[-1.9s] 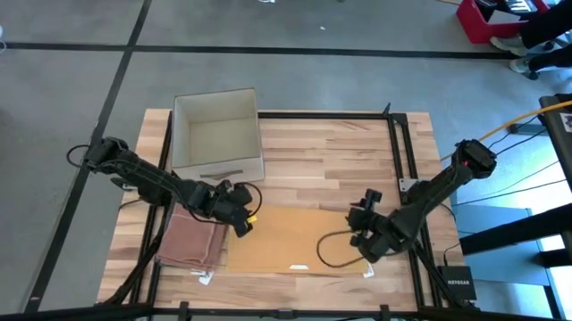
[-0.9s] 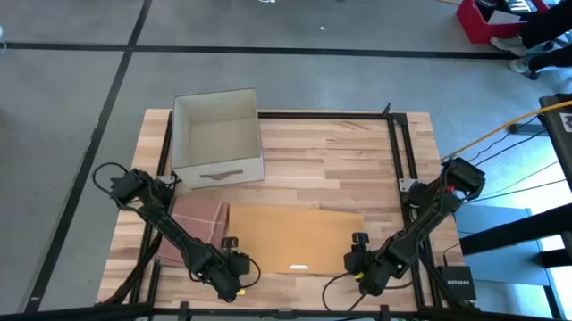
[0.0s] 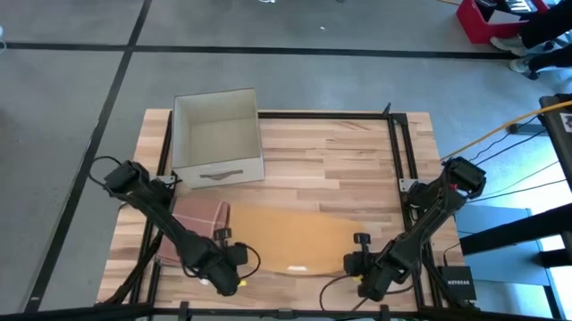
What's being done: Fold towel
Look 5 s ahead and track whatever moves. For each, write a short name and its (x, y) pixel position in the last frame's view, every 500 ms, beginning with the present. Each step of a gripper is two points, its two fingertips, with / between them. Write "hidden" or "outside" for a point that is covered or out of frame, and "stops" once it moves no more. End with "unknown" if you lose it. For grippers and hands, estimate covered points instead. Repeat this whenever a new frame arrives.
orange towel: (296, 240) (295, 236) (294, 232) (294, 228) (294, 224) (294, 221) (294, 223) (293, 225) (293, 228) (296, 235) (299, 247)
robot's left gripper: (238, 261)/(238, 261) (238, 243)/(238, 243) (237, 211)/(237, 211) (241, 170)/(241, 171) (242, 175)/(242, 175) (234, 223)/(234, 223) (232, 237)/(232, 238) (232, 243)/(233, 247) (255, 226)/(257, 234) (250, 237)/(253, 244) (268, 236)/(271, 244)
robot's right gripper: (348, 265)/(348, 264) (351, 253)/(351, 252) (349, 223)/(349, 222) (356, 180)/(357, 180) (352, 194)/(352, 193) (348, 230)/(348, 229) (347, 240)/(347, 239) (350, 250)/(350, 245) (334, 240)/(334, 230) (341, 246)/(341, 238) (338, 262)/(337, 254)

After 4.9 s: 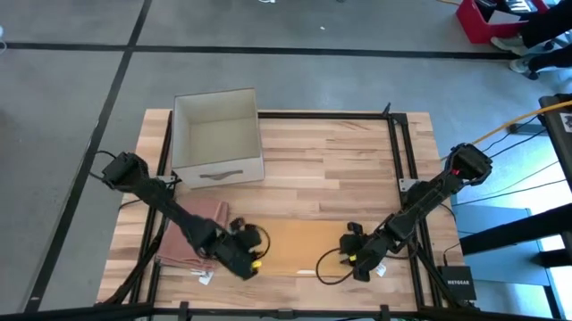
orange towel: (299, 247) (299, 248) (299, 245) (298, 243) (298, 242) (299, 243) (299, 242) (295, 242) (294, 240) (297, 237) (290, 239)
robot's left gripper: (259, 247)/(261, 254) (293, 233)/(294, 241) (279, 239)/(280, 247) (301, 243)/(302, 252) (306, 241)/(306, 249) (305, 241)/(305, 248) (305, 241)/(305, 248) (305, 241)/(305, 248) (293, 242)/(293, 250) (302, 239)/(303, 247) (301, 237)/(302, 245)
robot's right gripper: (341, 261)/(341, 252) (350, 260)/(351, 249) (372, 254)/(379, 242) (359, 246)/(366, 238) (354, 242)/(361, 235) (348, 241)/(354, 234) (349, 243)/(349, 242) (334, 237)/(334, 236) (331, 232)/(332, 231) (326, 229)/(327, 229) (312, 227)/(313, 227)

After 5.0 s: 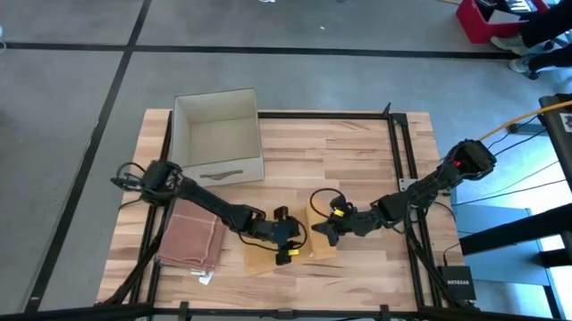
robot's left gripper: (301, 237)/(302, 245) (283, 239)/(285, 246) (286, 239)/(287, 247) (266, 242)/(268, 250) (268, 242)/(270, 249) (264, 247)/(266, 255) (257, 250)/(259, 258) (253, 247)/(255, 255) (259, 235)/(262, 243) (271, 227)/(274, 234) (255, 230)/(259, 236)
robot's right gripper: (312, 227)/(313, 227) (311, 229)/(312, 228) (299, 234)/(300, 233) (294, 235)/(295, 235) (285, 233)/(286, 232) (284, 235)/(286, 233) (276, 240)/(280, 236) (269, 247)/(272, 241) (288, 256)/(289, 247) (300, 259)/(299, 249) (295, 256)/(294, 247)

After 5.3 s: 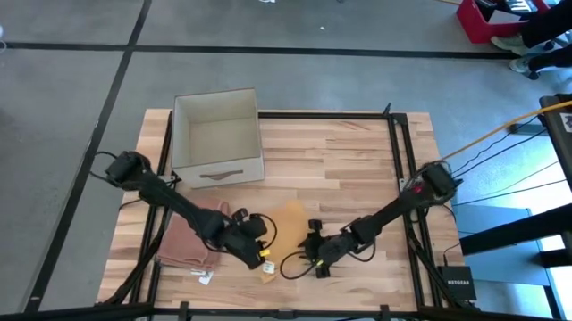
orange towel: (283, 240) (283, 240) (285, 241) (289, 248) (293, 254) stops
robot's left gripper: (264, 235)/(267, 243) (270, 212)/(275, 221) (258, 206)/(265, 215) (257, 227)/(263, 236) (265, 228)/(271, 235) (273, 235)/(279, 241) (275, 240)/(279, 247) (283, 237)/(285, 245) (284, 239)/(287, 246) (288, 231)/(291, 239) (287, 228)/(293, 241)
robot's right gripper: (299, 257)/(298, 247) (315, 257)/(312, 240) (316, 254)/(314, 239) (325, 244)/(323, 232) (331, 248)/(329, 236) stops

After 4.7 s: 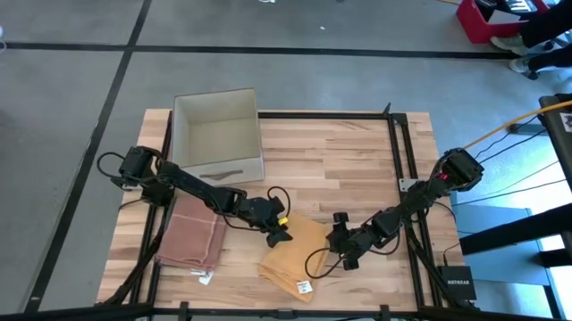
orange towel: (296, 256) (296, 256) (296, 256) (296, 256) (296, 256) (296, 255) (260, 248) (225, 241) (206, 233) (194, 232) (189, 234)
robot's left gripper: (288, 230)/(292, 239) (287, 229)/(293, 242) (271, 234)/(281, 247) (279, 242)/(289, 253) (286, 247)/(292, 255) (290, 247)/(290, 248) (261, 240)/(262, 241) (226, 236)/(226, 236) (207, 232)/(208, 232) (189, 229)/(189, 229) (184, 222)/(185, 223)
robot's right gripper: (330, 249)/(327, 237) (330, 249)/(327, 237) (330, 249)/(327, 237) (330, 250)/(327, 237) (330, 250)/(327, 237) (337, 246)/(335, 233) (345, 244)/(344, 231) stops

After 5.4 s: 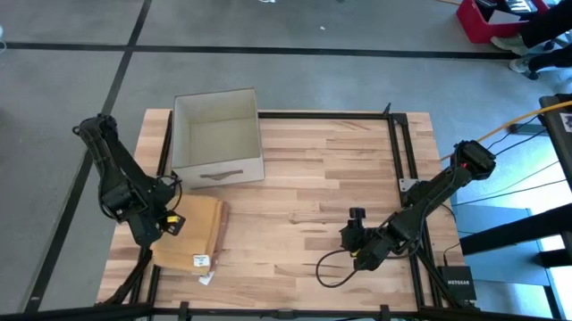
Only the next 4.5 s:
robot's left gripper: (168, 220)/(174, 223) (182, 207)/(190, 211) (208, 218)/(215, 224) (235, 174)/(238, 183) (222, 165)/(222, 166) (221, 172)/(221, 172) (216, 178)/(216, 178) (200, 185)/(200, 185) (216, 188)/(216, 188) (219, 189)/(219, 189)
robot's right gripper: (341, 245)/(340, 231) (340, 245)/(339, 232) (335, 245)/(334, 232) (317, 225)/(314, 213) (350, 177)/(350, 176) (373, 176)/(373, 176) (358, 182)/(358, 181) (355, 174)/(355, 173) (355, 175)/(355, 174) (353, 181)/(353, 181)

